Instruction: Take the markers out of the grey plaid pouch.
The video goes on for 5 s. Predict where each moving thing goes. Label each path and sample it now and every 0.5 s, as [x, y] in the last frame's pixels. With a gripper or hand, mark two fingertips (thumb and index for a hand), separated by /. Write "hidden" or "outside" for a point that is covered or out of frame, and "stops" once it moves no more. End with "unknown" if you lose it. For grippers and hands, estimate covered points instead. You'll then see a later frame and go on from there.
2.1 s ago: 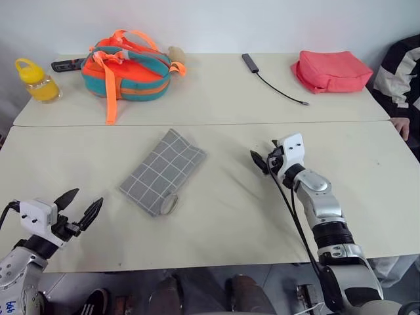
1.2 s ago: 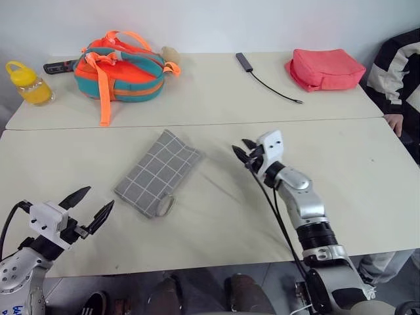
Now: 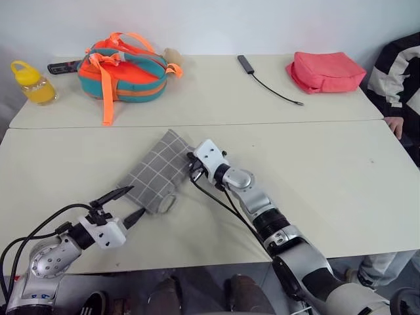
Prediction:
grey plaid pouch: [161, 173] [163, 174] [163, 176] [162, 175] [159, 171] [166, 169] [173, 167] [178, 167] [179, 168] [183, 179] [187, 175]
left gripper: [134, 186]/[146, 209] [146, 192]/[155, 215] [156, 197]/[162, 221] [158, 190]/[159, 213] [156, 192]/[152, 202] [161, 188]/[156, 199] [165, 185]/[159, 196] [170, 188]/[164, 198] [171, 188]/[165, 199] [169, 200]/[162, 210] [151, 188]/[154, 196]
right gripper: [187, 154]/[195, 150] [189, 154]/[196, 151] [189, 155]/[196, 151] [189, 156]/[196, 153] [190, 157]/[198, 154] [179, 184]/[186, 174] [169, 211]/[175, 194] [166, 207]/[175, 195] [173, 203]/[180, 195] [215, 179]/[219, 174] [249, 179]/[253, 176]
human hand: [391, 133]/[399, 139] [391, 133]/[399, 139] [389, 132]/[397, 138] [386, 130]/[394, 137] [388, 131]/[396, 137] [387, 129]/[394, 135] stops

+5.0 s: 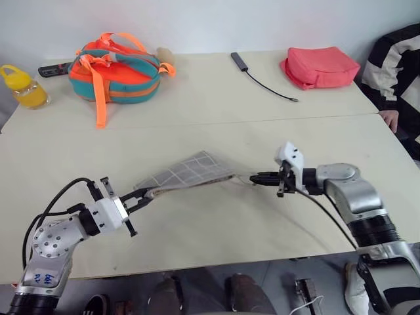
grey plaid pouch: [187, 175] [200, 179] [200, 179] [204, 182] [210, 183] [210, 183] [213, 188] [211, 191] [210, 194] [210, 195] [203, 180]
left gripper: [151, 188]/[154, 196] [159, 173]/[167, 175] [161, 178]/[169, 179] [167, 183]/[175, 185] [171, 184]/[179, 186] [173, 183]/[182, 186] [178, 184]/[187, 187] [178, 188]/[186, 192] [179, 190]/[185, 196] stops
right gripper: [249, 179]/[253, 176] [241, 171]/[243, 168] [251, 167]/[254, 155] [241, 136]/[246, 117] [213, 170]/[213, 152] [217, 184]/[214, 173] [209, 197]/[204, 184] [205, 202]/[200, 190] [203, 206]/[198, 194] [203, 206]/[200, 197] [205, 196]/[204, 190]
human hand: [387, 127]/[394, 133] [385, 126]/[392, 133] [382, 124]/[390, 131] outside [387, 126]/[394, 133] [384, 125]/[392, 132] [383, 125]/[391, 132] [378, 123]/[386, 130] stops

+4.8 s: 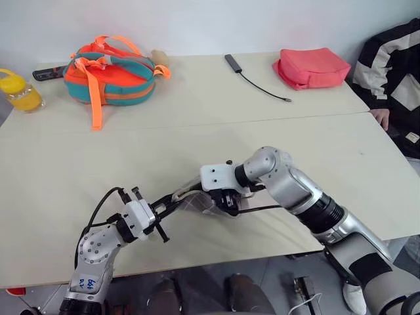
grey plaid pouch: [211, 194] [192, 157] [199, 166] [192, 159] [194, 159] [196, 159] [204, 161] [203, 172] [202, 175] [210, 172] [217, 173]
green-capped highlighter: hidden hidden [226, 181] [251, 149] [279, 150] [274, 159] [274, 159] [272, 159] hidden hidden [276, 159]
left gripper: [180, 192]/[186, 198] [183, 186]/[180, 196] [165, 178]/[172, 183] [156, 172]/[164, 175] [158, 170]/[167, 172] [161, 170]/[169, 173] [173, 170]/[182, 173] [175, 175]/[181, 176] [177, 180]/[184, 182] [186, 178]/[192, 180] [193, 179]/[199, 182]
right gripper: [204, 205]/[201, 199] [207, 183]/[207, 176] [234, 188]/[235, 177] [257, 164]/[264, 152] [281, 161]/[289, 154] [249, 143]/[256, 130] [207, 159]/[207, 152] [200, 179]/[198, 168] [193, 185]/[190, 177] [202, 180]/[199, 172] [211, 182]/[208, 173]

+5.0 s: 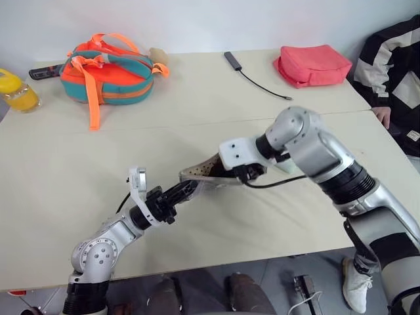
grey plaid pouch: [217, 173] [216, 173] [213, 177] [212, 177] [213, 179] [211, 180] [209, 175] [200, 164] [172, 141] [127, 134] [137, 150]
red-capped black marker: hidden hidden hidden hidden hidden hidden hidden [217, 168] [226, 146] [242, 162] [242, 169]
left gripper: [193, 179]/[199, 182] [190, 180]/[197, 183] [189, 184]/[196, 186] [185, 182]/[192, 184] [185, 181]/[192, 183] [186, 182]/[192, 184] [183, 181]/[190, 182] [175, 174]/[182, 175] [140, 150]/[149, 149] [97, 140]/[104, 151] [124, 166]/[134, 183]
right gripper: [211, 182]/[208, 173] [207, 182]/[205, 173] [209, 180]/[207, 171] [210, 183]/[208, 174] [200, 187]/[198, 180] [201, 185]/[199, 180] [212, 180]/[211, 174] [224, 171]/[224, 163] [236, 152]/[237, 141] [250, 170]/[254, 159] [250, 177]/[256, 164]
human hand: [380, 123]/[387, 129] [380, 123]/[387, 129] [379, 122]/[387, 129] [379, 122]/[386, 129] [378, 122]/[385, 128] [377, 122]/[384, 128] [377, 123]/[384, 129] [377, 123]/[385, 130] [377, 121]/[385, 127] [374, 118]/[381, 125] [372, 118]/[379, 125]

